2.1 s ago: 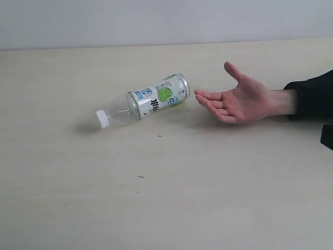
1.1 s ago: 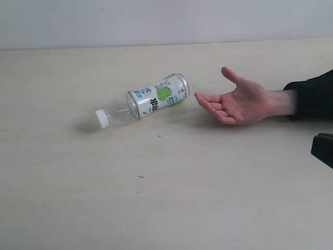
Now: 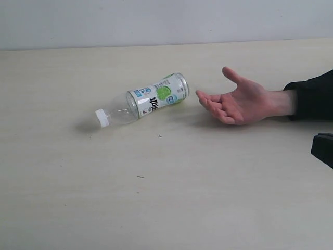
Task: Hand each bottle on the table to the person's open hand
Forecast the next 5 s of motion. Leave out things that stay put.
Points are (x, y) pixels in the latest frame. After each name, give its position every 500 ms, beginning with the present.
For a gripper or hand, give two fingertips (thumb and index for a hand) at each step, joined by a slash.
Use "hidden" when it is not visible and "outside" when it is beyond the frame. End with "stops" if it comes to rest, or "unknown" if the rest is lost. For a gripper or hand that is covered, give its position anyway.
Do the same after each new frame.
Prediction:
clear plastic bottle with lime label: (145, 101) (145, 101) (145, 101) (145, 101) (144, 101) (143, 102) (142, 102) (178, 92) (219, 81) (257, 72) (246, 90)
robot's left gripper: outside outside outside outside (136, 40)/(136, 41) (140, 63)/(156, 81) (137, 86)/(150, 104) (136, 90)/(148, 106) (162, 43)/(160, 70) (249, 30)/(228, 59) (239, 65)/(220, 86)

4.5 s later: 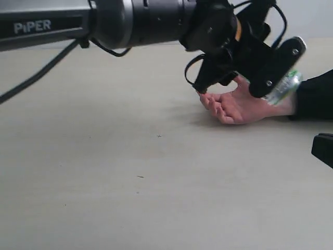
clear plastic bottle with lime label: (258, 71) (247, 89) (236, 107) (235, 108) (237, 105) (262, 78) (293, 44) hidden hidden hidden hidden
person's hand: (225, 68)/(198, 91) (230, 71)/(200, 94) (235, 74)/(202, 97) (233, 76)/(199, 102) (230, 79)/(195, 108) (252, 49)/(215, 76) (284, 6)/(245, 31) outside outside outside outside
robot's left gripper: (245, 28)/(225, 57) (240, 63)/(221, 85) (223, 73)/(204, 92) (222, 72)/(199, 93) (215, 64)/(192, 86) (205, 29)/(188, 61) (144, 28)/(145, 28) (121, 24)/(121, 24) (111, 31)/(112, 31) (111, 34)/(111, 34) (33, 80)/(34, 80)

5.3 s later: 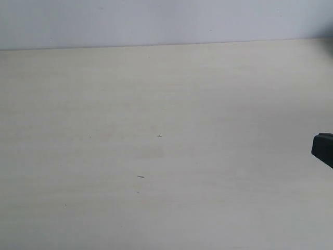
robot's right gripper: (315, 148)/(316, 148) (315, 148)/(316, 148) (315, 148)/(316, 148) (315, 148)/(316, 148) (315, 148)/(316, 148) outside outside outside outside stops

